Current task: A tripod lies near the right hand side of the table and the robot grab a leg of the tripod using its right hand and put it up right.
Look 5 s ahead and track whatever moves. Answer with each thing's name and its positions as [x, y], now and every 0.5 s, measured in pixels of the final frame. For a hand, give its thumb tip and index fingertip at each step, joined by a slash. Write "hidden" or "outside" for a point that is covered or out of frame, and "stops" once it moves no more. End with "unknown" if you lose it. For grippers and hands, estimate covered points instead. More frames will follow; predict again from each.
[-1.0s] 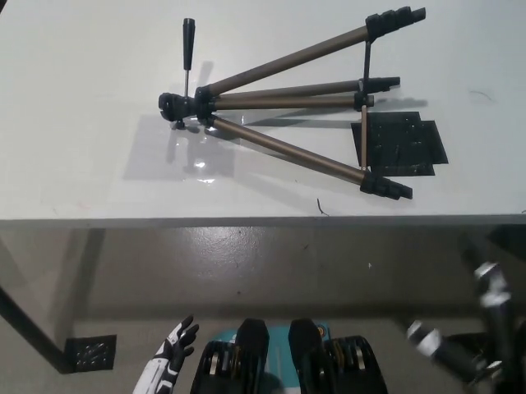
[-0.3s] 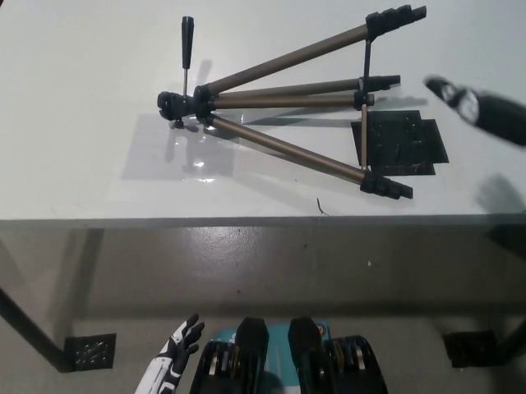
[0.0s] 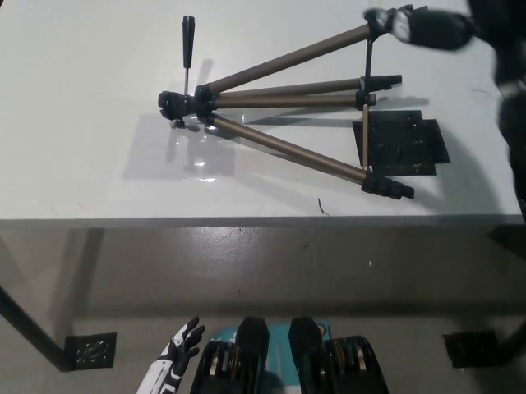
bronze and black tripod: [298, 98] [300, 98] [306, 98] [315, 97] [314, 81] [327, 47] [305, 38] [288, 49] [280, 60] stops
left robot hand: [197, 351]/[197, 318] [197, 355]/[198, 323] [198, 355]/[199, 323] [199, 351]/[199, 320] [203, 349]/[200, 318] [204, 349]/[200, 318] [204, 350]/[203, 319] [207, 350]/[206, 320] stops
right robot hand: [366, 15]/[436, 0] [331, 43]/[337, 0] [342, 47]/[326, 4] [370, 42]/[367, 12] [392, 44]/[386, 7] [406, 37]/[398, 8] [371, 57]/[384, 40] [344, 97]/[369, 83] [335, 111]/[367, 95] [324, 104]/[359, 84] [348, 80]/[384, 47]

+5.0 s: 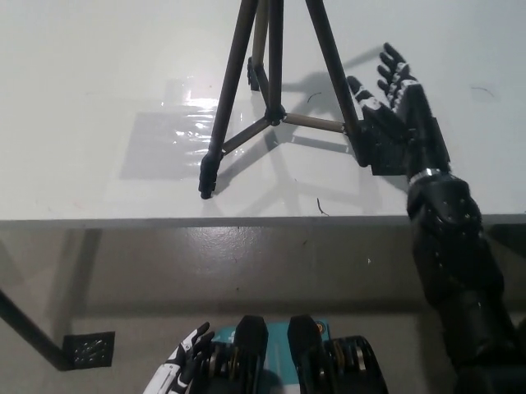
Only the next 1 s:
right robot hand: [350, 78]/[386, 44] [416, 126]/[464, 74] [372, 358]/[413, 277]

